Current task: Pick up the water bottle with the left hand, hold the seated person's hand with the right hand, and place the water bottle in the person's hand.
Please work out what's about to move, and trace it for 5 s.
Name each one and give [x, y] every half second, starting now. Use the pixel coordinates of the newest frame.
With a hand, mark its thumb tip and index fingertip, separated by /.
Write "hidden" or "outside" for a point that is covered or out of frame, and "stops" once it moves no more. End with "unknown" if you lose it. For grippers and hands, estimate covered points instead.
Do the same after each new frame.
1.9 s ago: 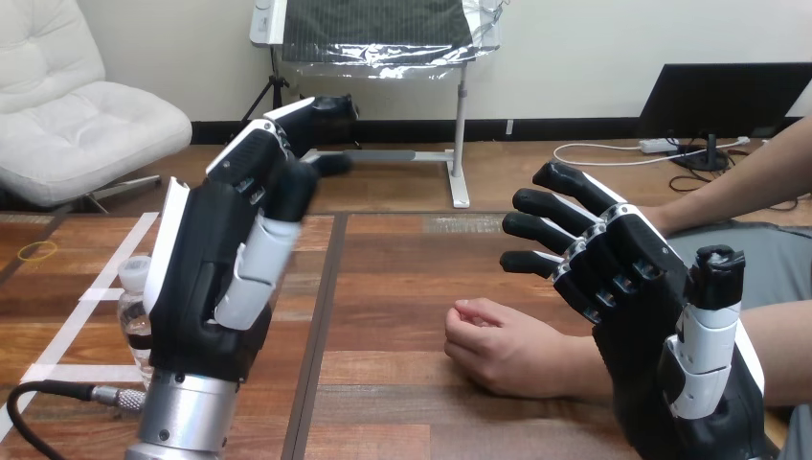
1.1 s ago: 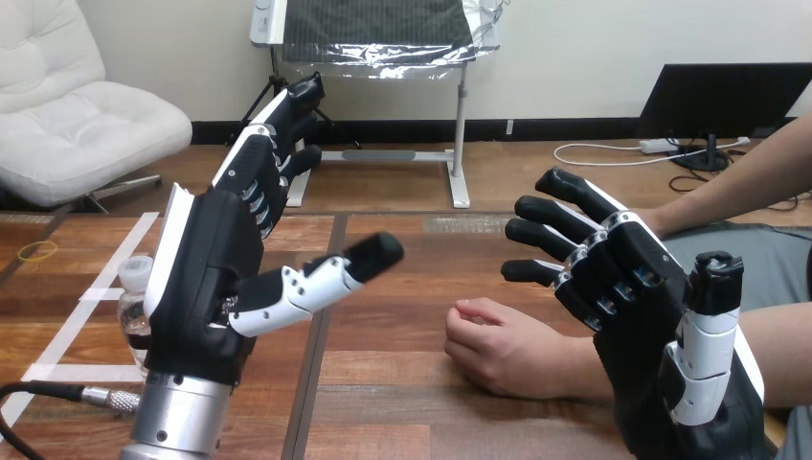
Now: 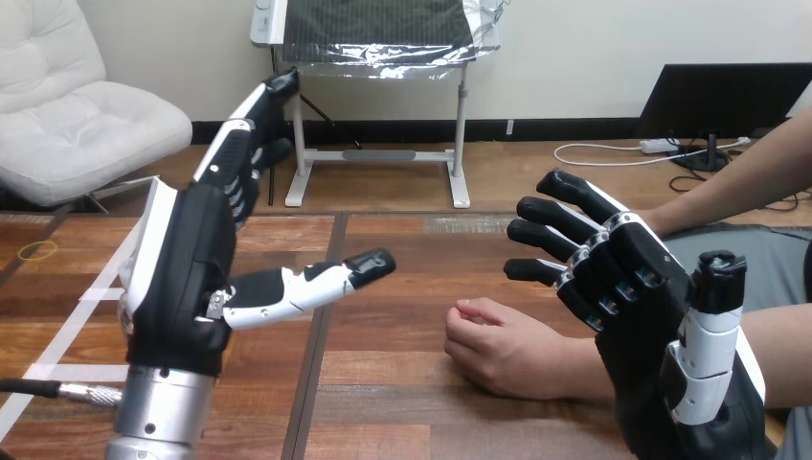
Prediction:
left robot hand: [390, 259]/[296, 74] [351, 242]/[253, 71] [290, 211]/[170, 57] [246, 184]/[107, 42] [231, 177]/[88, 37] [224, 179]/[85, 46] [220, 199]/[84, 78] [214, 223]/[83, 116] [208, 241]/[80, 145] [202, 250]/[72, 165] [206, 269]/[80, 192]
right robot hand: [722, 258]/[542, 182] [724, 258]/[543, 183] [724, 261]/[543, 187] [723, 263]/[544, 190] [720, 265]/[541, 191] [717, 267]/[538, 194] [720, 267]/[540, 195] [723, 268]/[543, 196] [725, 269]/[545, 198] [727, 272]/[546, 200] [728, 276]/[546, 202]

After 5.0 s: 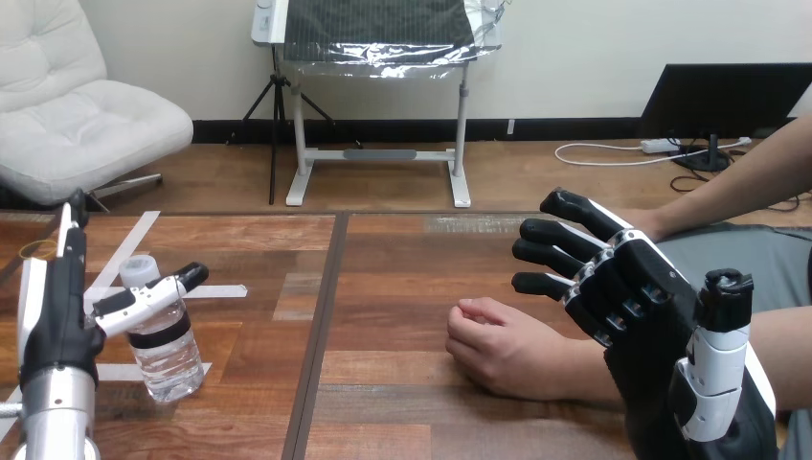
clear water bottle with white cap: [161, 332] [161, 332] [161, 332] [162, 330] [164, 328] [165, 323] [168, 318] stops
left robot hand: [206, 269]/[80, 192] [204, 286]/[82, 217] [208, 295]/[90, 229] [216, 297]/[100, 233] [225, 297]/[115, 240] [228, 296]/[122, 244] [233, 290]/[129, 245] [238, 288]/[145, 251] [241, 290]/[166, 261] [239, 291]/[181, 270] [234, 290]/[190, 277]
right robot hand: [728, 276]/[546, 202] [730, 276]/[546, 202] [731, 276]/[546, 202] [732, 276]/[547, 202] [732, 276]/[547, 202] [737, 276]/[548, 201] [741, 277]/[548, 201] [744, 278]/[550, 201] stops

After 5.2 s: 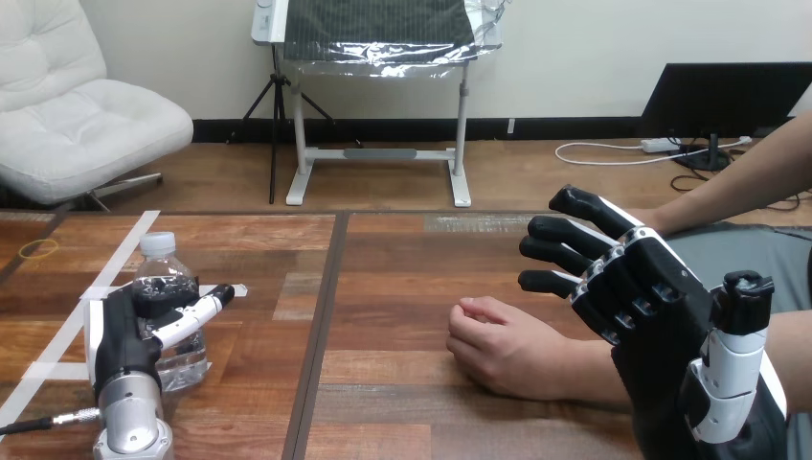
clear water bottle with white cap: [170, 311] [167, 300] [164, 281] [171, 266] [185, 255] [197, 238] [206, 207] [215, 188] [217, 181] [211, 174] [203, 171]
left robot hand: [232, 290]/[193, 280] [231, 278]/[193, 267] [230, 259]/[193, 246] [240, 244]/[203, 230] [257, 235]/[219, 220] [272, 220]/[233, 203] [286, 195]/[245, 172] [298, 178]/[255, 152] [303, 169]/[259, 143] [301, 162]/[255, 134] [295, 159]/[249, 129]
right robot hand: [747, 278]/[553, 201] [741, 281]/[552, 206] [708, 290]/[545, 217] [655, 297]/[540, 222] [603, 296]/[543, 215] [566, 299]/[549, 208] [570, 310]/[565, 208] [589, 349]/[578, 236] [608, 389]/[588, 272] [619, 404]/[594, 291] [622, 411]/[595, 298]

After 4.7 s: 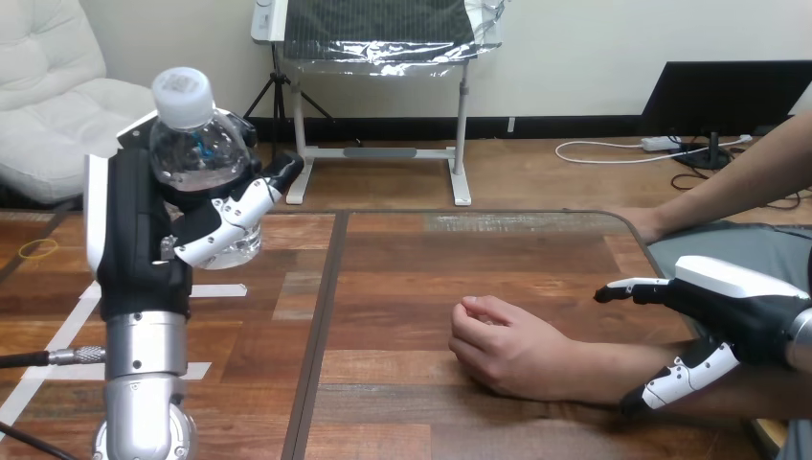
clear water bottle with white cap: [207, 170] [200, 172] [198, 172] [197, 172] [194, 172] [191, 173] [189, 173] [186, 172] [181, 172] [177, 172] [173, 172]
left robot hand: [298, 160]/[251, 130] [292, 158]/[246, 128] [290, 155]/[244, 128] [287, 155]/[243, 128] [285, 155]/[240, 129] [282, 155]/[238, 130] [279, 154]/[234, 130] [276, 152]/[233, 130] [271, 151]/[228, 130] [266, 151]/[224, 130] [262, 150]/[220, 129]
right robot hand: [623, 408]/[596, 296] [620, 414]/[594, 300] [618, 418]/[593, 304] [617, 422]/[593, 311] [614, 430]/[591, 321] [611, 438]/[589, 333] [604, 438]/[590, 342] [586, 428]/[583, 341] [576, 421]/[578, 339] [565, 414]/[572, 336] [555, 407]/[566, 333]

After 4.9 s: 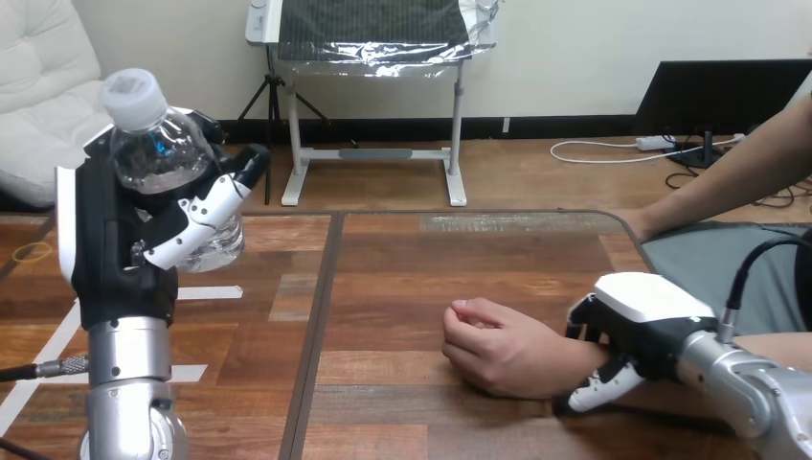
right robot hand: [556, 408]/[568, 334] [551, 405]/[557, 330] [551, 404]/[554, 330] [552, 404]/[555, 331] [554, 405]/[558, 333] [556, 412]/[564, 335] [561, 428]/[567, 335] [563, 431]/[569, 335] [568, 430]/[572, 335] [580, 434]/[575, 335] [595, 437]/[577, 335]

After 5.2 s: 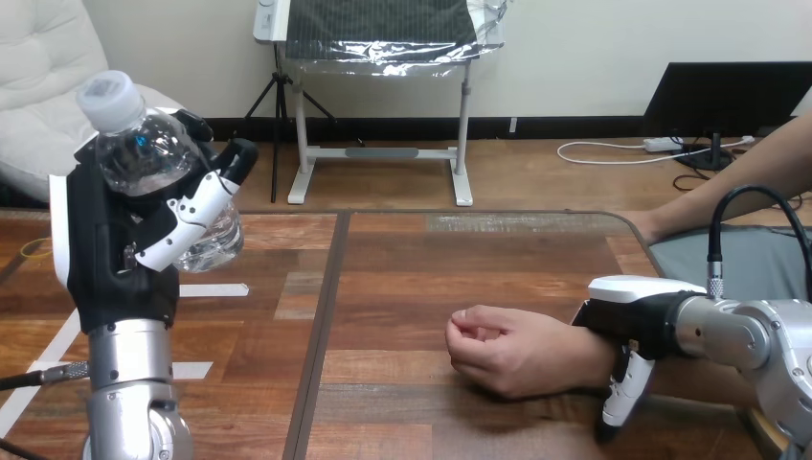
clear water bottle with white cap: [162, 173] [161, 173] [159, 173] [158, 173] [160, 173] [171, 175] [207, 177] [228, 186] [249, 194] [265, 201] [293, 196]
left robot hand: [250, 144]/[209, 128] [249, 144]/[208, 128] [246, 143]/[207, 128] [246, 143]/[206, 128] [247, 144]/[208, 128] [258, 146]/[217, 131] [293, 152]/[252, 133] [313, 166]/[271, 144] [332, 179]/[291, 154] [345, 184]/[306, 163] [369, 179]/[332, 159]
right robot hand: [601, 437]/[577, 335] [602, 436]/[580, 337] [606, 437]/[586, 340] [610, 438]/[591, 340] [613, 437]/[594, 337] [613, 421]/[600, 320] [608, 393]/[600, 291] [608, 377]/[601, 275] [608, 362]/[601, 259] [605, 351]/[599, 248] [603, 347]/[595, 244]
person's left hand: [453, 316]/[452, 329] [454, 319]/[453, 331] [460, 317]/[458, 329] [466, 312]/[463, 325] [472, 308]/[468, 319] [476, 290]/[469, 301] [472, 260]/[448, 278] [475, 236]/[438, 271] [477, 212]/[428, 264] [478, 200]/[422, 267] [475, 198]/[419, 276]

